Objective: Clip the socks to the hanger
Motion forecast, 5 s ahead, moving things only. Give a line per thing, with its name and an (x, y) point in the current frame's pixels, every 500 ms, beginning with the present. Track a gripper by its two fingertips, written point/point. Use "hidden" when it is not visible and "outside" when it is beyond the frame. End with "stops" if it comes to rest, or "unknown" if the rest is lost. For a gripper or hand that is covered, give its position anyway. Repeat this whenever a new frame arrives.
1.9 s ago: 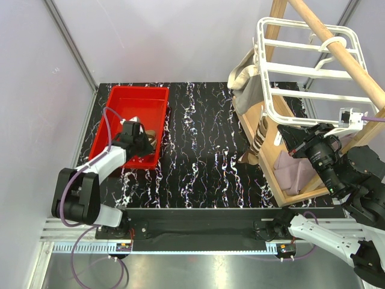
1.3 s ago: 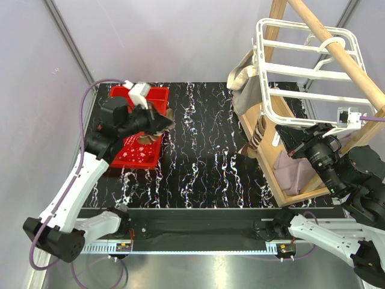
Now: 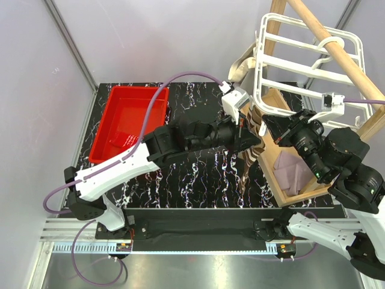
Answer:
brown striped sock: (251, 163) (253, 162) (256, 162) (257, 162) (258, 158) (269, 153) (274, 150) (272, 152) (278, 154) (309, 166) (306, 161)
brown striped sock: (253, 129) (252, 128) (251, 132) (254, 134) (256, 134) (256, 135) (254, 139) (255, 137) (261, 144) (301, 162) (299, 159)
white clip hanger: (312, 72) (312, 72) (314, 72) (315, 72) (318, 70) (321, 67) (320, 67) (321, 67) (322, 70) (315, 75) (313, 77)
beige and grey sock: (242, 71) (244, 70) (246, 70) (247, 70) (247, 70) (247, 71) (247, 72) (249, 74) (249, 80) (252, 95) (247, 100)
beige and grey sock: (249, 81) (250, 80) (253, 80) (255, 79) (254, 81) (252, 82) (251, 83) (252, 84) (254, 92) (267, 109) (264, 114)
pink cloth: (307, 164) (307, 164) (307, 164) (307, 164) (307, 164) (308, 163) (309, 163) (309, 163) (309, 160) (312, 147) (319, 144)
robot's left gripper: (261, 140)/(261, 140) (262, 141)/(262, 141) (264, 138)/(264, 138) (267, 135)/(267, 135) (259, 133)/(263, 135) (236, 130)/(246, 138) (226, 89)/(243, 102) (248, 67)/(261, 79) (250, 91)/(250, 91) (264, 120)/(265, 120) (257, 131)/(269, 146)
robot's right gripper: (264, 115)/(264, 116) (263, 115)/(263, 115) (261, 115)/(262, 115) (262, 117)/(262, 117) (257, 120)/(274, 122) (266, 133)/(284, 133) (278, 156)/(292, 149) (280, 164)/(292, 156) (300, 154)/(310, 149) (337, 145)/(344, 142) (323, 142)/(333, 140)

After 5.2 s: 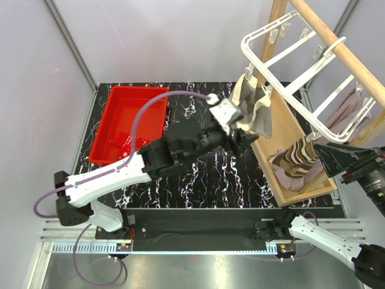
brown striped sock: (299, 157) (274, 161) (272, 146) (269, 131) (273, 134) (271, 136) (264, 126) (245, 92) (243, 78) (271, 72) (270, 74)
brown striped sock: (292, 155) (288, 158) (274, 141) (259, 124) (258, 126) (254, 128) (251, 118) (239, 92) (255, 80) (291, 72) (288, 68)
white clip hanger: (313, 77) (316, 69) (317, 64) (319, 58) (318, 57) (316, 58) (317, 60) (314, 69) (323, 67) (323, 72) (324, 70)
beige and grey sock: (244, 101) (241, 87) (249, 78) (257, 68) (249, 67) (247, 69) (248, 65) (259, 71) (310, 71) (360, 93) (345, 84)
beige and grey sock: (260, 113) (253, 95) (261, 85) (269, 75) (256, 77) (254, 79) (252, 72) (264, 68) (322, 72) (371, 99) (361, 88)
pink cloth: (322, 144) (325, 147) (318, 152) (310, 157) (310, 158) (312, 158) (299, 152) (258, 134) (220, 134) (205, 119) (220, 124)
robot's left gripper: (244, 117)/(258, 134) (221, 88)/(241, 101) (209, 115)/(227, 126) (241, 138)/(256, 152) (294, 138)/(307, 155) (300, 143)/(314, 160) (292, 150)/(292, 150) (251, 107)/(251, 107) (198, 107)/(198, 107) (183, 91)/(189, 91) (199, 92)/(208, 97)
robot's right gripper: (315, 141)/(327, 140) (291, 130)/(301, 132) (233, 97)/(247, 94) (245, 98)/(263, 89) (301, 130)/(316, 121) (290, 138)/(304, 131) (287, 139)/(301, 133) (287, 130)/(303, 127) (280, 128)/(296, 125) (267, 115)/(285, 114) (277, 115)/(293, 113)

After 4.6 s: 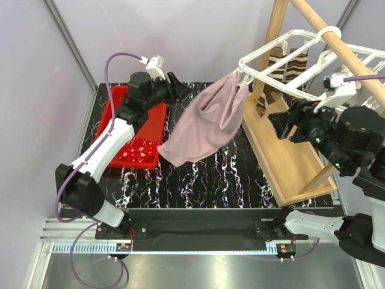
brown striped sock: (295, 72) (287, 67) (282, 63) (283, 64) (286, 65) (292, 65) (291, 64) (291, 62) (292, 63) (293, 64) (296, 65)
beige and grey sock: (362, 95) (343, 83) (329, 74) (329, 75) (332, 75) (338, 75) (340, 75) (340, 74) (348, 76) (356, 80) (360, 82)
beige and grey sock: (373, 101) (359, 86) (349, 75) (351, 75) (355, 76) (364, 77) (365, 76) (365, 75) (368, 78) (371, 82) (373, 85)
pink cloth: (206, 120) (222, 125) (233, 128) (231, 128) (230, 128) (229, 125) stops
robot's left gripper: (184, 90)/(192, 90) (209, 97)/(217, 105) (272, 120)/(282, 139) (307, 105)/(325, 123) (316, 110)/(326, 120) (304, 119)/(312, 127) (308, 103)/(323, 120) (312, 112)/(315, 114) (301, 111)/(304, 114) (300, 113)/(303, 116) (298, 112)/(300, 115)
robot's right gripper: (270, 113)/(287, 112) (276, 115)/(292, 113) (278, 116)/(293, 114) (281, 116)/(295, 114) (285, 120)/(299, 118) (298, 121)/(314, 122) (302, 122)/(319, 123) (304, 120)/(319, 122) (299, 115)/(315, 118) (290, 107)/(307, 109) (287, 106)/(301, 108)

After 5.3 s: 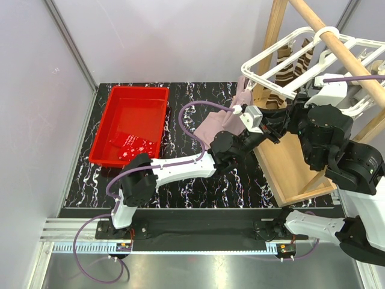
brown striped sock: (280, 73) (273, 67) (270, 67) (271, 67) (273, 67) (274, 68) (273, 69) (272, 68) (273, 67) stops
brown striped sock: (300, 65) (291, 59) (286, 58) (290, 60) (292, 60) (293, 61) (291, 62) (289, 61) (292, 60) (298, 59) (297, 59)
beige and grey sock: (359, 82) (353, 75) (353, 77) (357, 80) stops
beige and grey sock: (373, 85) (369, 76) (367, 80) (369, 83) stops
robot's left gripper: (296, 110)/(299, 113) (287, 113)/(299, 127) (208, 103)/(221, 112) (257, 117)/(273, 134) (272, 99)/(290, 119) (282, 98)/(292, 110) (294, 108)/(295, 110) (293, 111)/(295, 113) (292, 112)/(293, 114) (243, 104)/(255, 119) (135, 120)/(152, 115)
robot's right gripper: (288, 104)/(299, 106) (295, 100)/(305, 102) (291, 101)/(300, 103) (286, 101)/(294, 103) (286, 102)/(293, 104) (287, 103)/(294, 104) (291, 104)/(298, 105) (286, 105)/(300, 108) (291, 106)/(293, 106) stops

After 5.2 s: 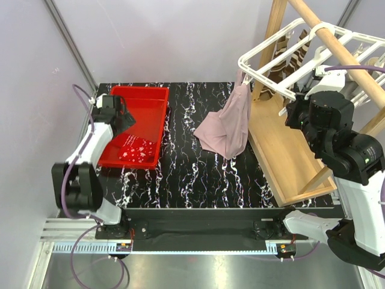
brown striped sock: (276, 67) (276, 66) (278, 65) (278, 65) (277, 64) (276, 63) (273, 62) (272, 62) (272, 62) (269, 63) (272, 67)
brown striped sock: (297, 58) (297, 57) (299, 57) (298, 56) (296, 57) (295, 57) (293, 57) (292, 57) (291, 57) (289, 58) (294, 60)
beige and grey sock: (359, 81) (359, 81) (359, 81) (358, 80) (355, 79) (352, 78) (348, 79) (346, 79) (345, 79) (345, 79) (352, 81)
beige and grey sock: (371, 83) (370, 83) (370, 82) (369, 82) (367, 82) (365, 83) (360, 84) (358, 84) (357, 84) (357, 84) (367, 82)
pink cloth: (228, 121) (228, 121) (228, 121) (228, 121) (228, 118) (227, 113) (224, 111) (224, 110) (224, 110) (224, 110) (227, 120)
red snowflake sock: (133, 146) (133, 146) (133, 145) (135, 135) (173, 141) (217, 149) (245, 145) (254, 136) (255, 133) (255, 130) (256, 127)
red snowflake sock: (137, 151) (137, 151) (137, 151) (132, 149) (130, 148) stops
robot's left gripper: (117, 133)/(131, 124) (115, 135)/(123, 126) (119, 139)/(122, 134) (117, 130)/(117, 130) (129, 101)/(129, 101) (216, 134)/(216, 134) (249, 135)/(249, 135) (260, 123)/(260, 123) (260, 120)/(260, 120) (261, 116)/(261, 116) (262, 114)/(262, 114)
robot's right gripper: (290, 105)/(290, 105) (288, 106)/(288, 106) (287, 106)/(287, 106) (286, 106)/(286, 106) (285, 106)/(285, 106) (280, 104)/(280, 104) (275, 103)/(275, 103) (275, 104)/(275, 104) (275, 105)/(275, 105) (274, 106)/(274, 106) (260, 115)/(276, 116)

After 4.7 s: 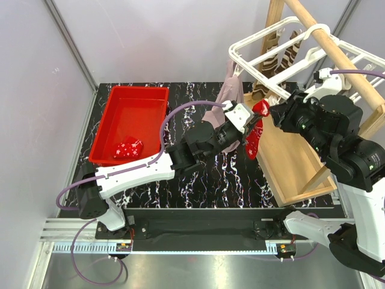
brown striped sock: (288, 58) (290, 62) (280, 66) (281, 64) (282, 62) (282, 61) (285, 63) stops
white clip hanger: (313, 65) (320, 67) stops
beige and grey sock: (346, 79) (353, 80) (356, 78) (357, 79) (358, 79) (346, 74) (353, 77) (351, 76) (348, 74) (349, 75) (353, 77)
beige and grey sock: (358, 84) (367, 82) (368, 80) (369, 79) (370, 79) (361, 75) (369, 77) (367, 75) (365, 73) (365, 74) (367, 77)
pink cloth: (224, 110) (227, 121) stops
red snowflake sock: (256, 129) (259, 129) (265, 134) (264, 127) (264, 120) (262, 119) (261, 115) (246, 120) (230, 126) (178, 131) (138, 144)
robot's left gripper: (262, 115)/(262, 115) (264, 113)/(264, 113) (271, 118)/(271, 118) (275, 118)/(275, 118) (271, 98)/(271, 98) (269, 96)/(269, 96) (266, 91)/(266, 91) (265, 88)/(265, 88) (257, 98)/(257, 98) (165, 104)/(165, 104) (131, 127)/(150, 124)
robot's right gripper: (269, 107)/(276, 108) (266, 117)/(283, 119) (289, 117)/(300, 118) (291, 116)/(311, 118) (289, 109)/(311, 111) (281, 103)/(304, 105) (286, 105)/(308, 107) (284, 105)/(307, 106) (283, 103)/(304, 104) (282, 104)/(303, 105) (278, 107)/(298, 108)

